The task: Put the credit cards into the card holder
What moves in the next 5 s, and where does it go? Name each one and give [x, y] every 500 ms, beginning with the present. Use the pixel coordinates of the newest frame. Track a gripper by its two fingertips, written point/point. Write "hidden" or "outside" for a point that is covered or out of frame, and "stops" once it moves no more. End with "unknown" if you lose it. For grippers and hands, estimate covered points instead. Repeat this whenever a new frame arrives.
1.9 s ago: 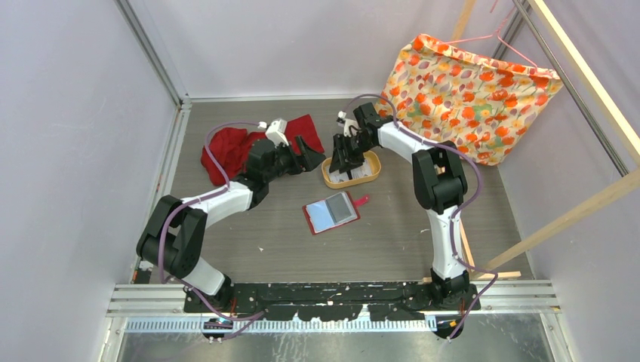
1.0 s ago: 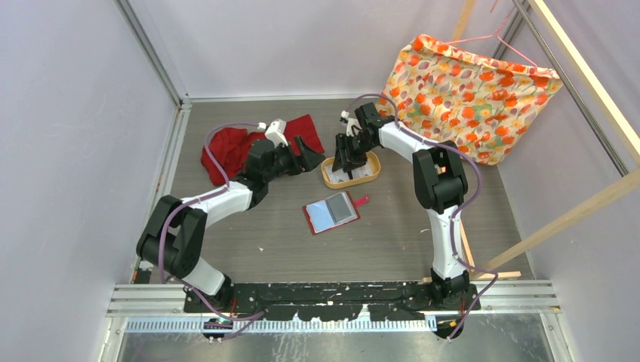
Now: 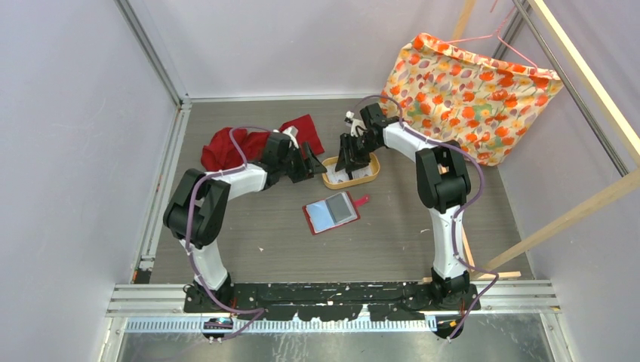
robot's left gripper: [314, 175]/[325, 170] [322, 179]/[325, 178] [320, 178]/[323, 177] [323, 178]/[325, 177] [324, 179]/[326, 177] [326, 181]/[329, 179] [327, 182]/[330, 180] [329, 182]/[333, 180] stops
robot's right gripper: [336, 171]/[345, 172] [332, 174]/[341, 174] [330, 170]/[337, 172] [324, 169]/[329, 171] [328, 171]/[336, 173] [328, 172]/[336, 174] [327, 172]/[337, 174] stops

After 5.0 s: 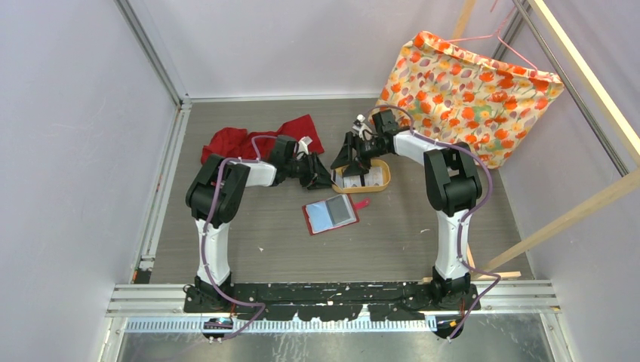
white credit card: [351, 178] [353, 178] [353, 177] [352, 176] [351, 173] [364, 177] [371, 185] [371, 188] [371, 181] [369, 179] [354, 185]
robot's left gripper: [332, 186]/[337, 182] [335, 184]/[340, 179] [335, 184]/[340, 179] [333, 185]/[339, 180] [328, 174]/[333, 170] [294, 164]/[311, 166] [295, 197]/[304, 197] [336, 196]/[345, 202] [356, 172]/[360, 173] [361, 172]/[361, 172] [344, 176]/[344, 176]
robot's right gripper: [332, 169]/[342, 175] [328, 172]/[339, 178] [333, 176]/[339, 179] [341, 177]/[342, 177] [347, 173]/[347, 173] [366, 177]/[366, 177] [376, 201]/[376, 201] [371, 186]/[371, 186] [370, 181]/[370, 181] [370, 180]/[370, 180] [370, 195]/[371, 190]

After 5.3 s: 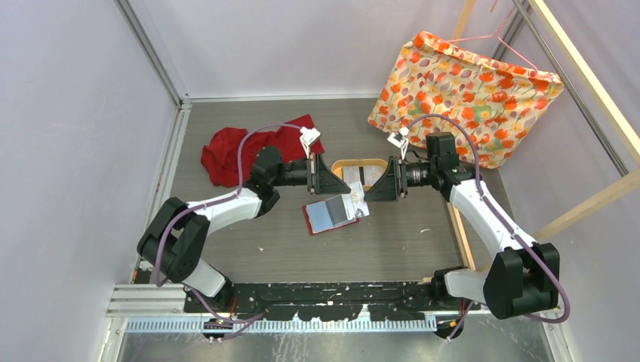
white credit card: [355, 201] [357, 206] [357, 205] [355, 204] [350, 206] [323, 216] [320, 221] [321, 219] stops
robot's left gripper: [350, 190]/[350, 190] [354, 195]/[354, 195] [345, 203]/[347, 202] [346, 201]/[348, 202] [348, 200]/[348, 200] [319, 212]/[319, 212] [317, 220]/[317, 220] [317, 218]/[317, 218] [319, 215]/[319, 214] stops
robot's right gripper: [365, 198]/[366, 194] [360, 198]/[360, 197] [360, 196]/[360, 196] [358, 193]/[358, 193] [357, 198]/[357, 196] [354, 212]/[360, 206] [345, 207]/[356, 202] [347, 206]/[354, 203] stops

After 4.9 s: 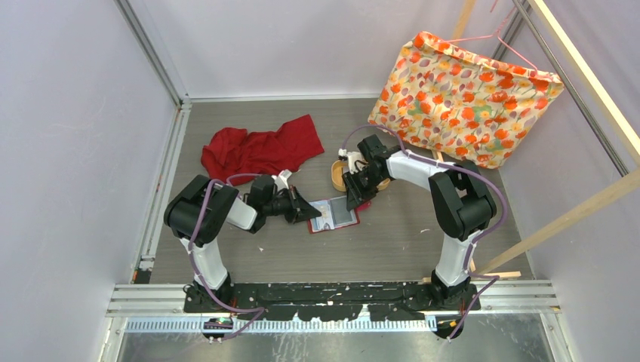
white credit card: [323, 216] [323, 216] [324, 215] [324, 216] [324, 216] [324, 215] [324, 215] [323, 217] [321, 222] [320, 227] [320, 229]

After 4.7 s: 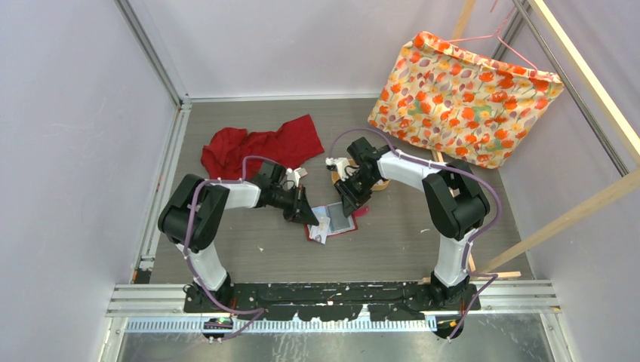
white credit card: [320, 229] [320, 229] [321, 229] [321, 228] [320, 226] [324, 219] stops
robot's left gripper: [318, 223]/[318, 223] [319, 221]/[320, 221] [318, 223]/[319, 223] [318, 224]/[318, 224] [318, 222]/[318, 222] [321, 215]/[322, 215] stops

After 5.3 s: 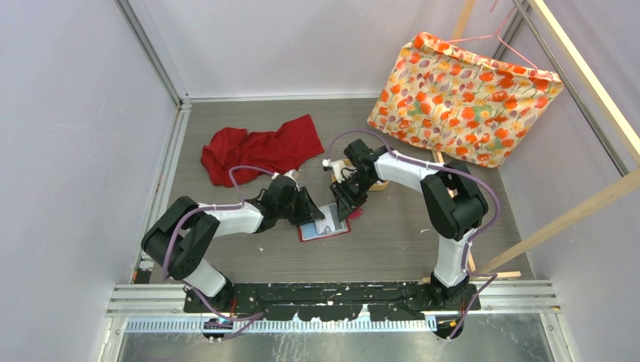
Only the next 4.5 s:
white credit card: [325, 220] [328, 219] [327, 219] [329, 219] [332, 219] [336, 218] [338, 218] [338, 218] [338, 216] [338, 212]
red card holder: [323, 222] [324, 222] [323, 222] [323, 222] [326, 222] [328, 221] [329, 221] [329, 221] [330, 220] [334, 215]
robot's left gripper: [318, 219]/[324, 216] [322, 218]/[331, 214] [313, 220]/[324, 216] [311, 219]/[313, 219] [321, 219]/[322, 218] [324, 216]/[330, 214] [294, 217]/[313, 211] [292, 234]/[310, 224] [297, 235]/[313, 224] [303, 228]/[317, 220]
robot's right gripper: [340, 220]/[344, 217] [339, 220]/[342, 218] [338, 219]/[341, 217] [340, 218]/[341, 218] [342, 219]/[342, 219] [351, 213]/[353, 209] [368, 224]/[376, 213] [364, 218]/[374, 214] [359, 211]/[359, 211] [359, 201]/[359, 201]

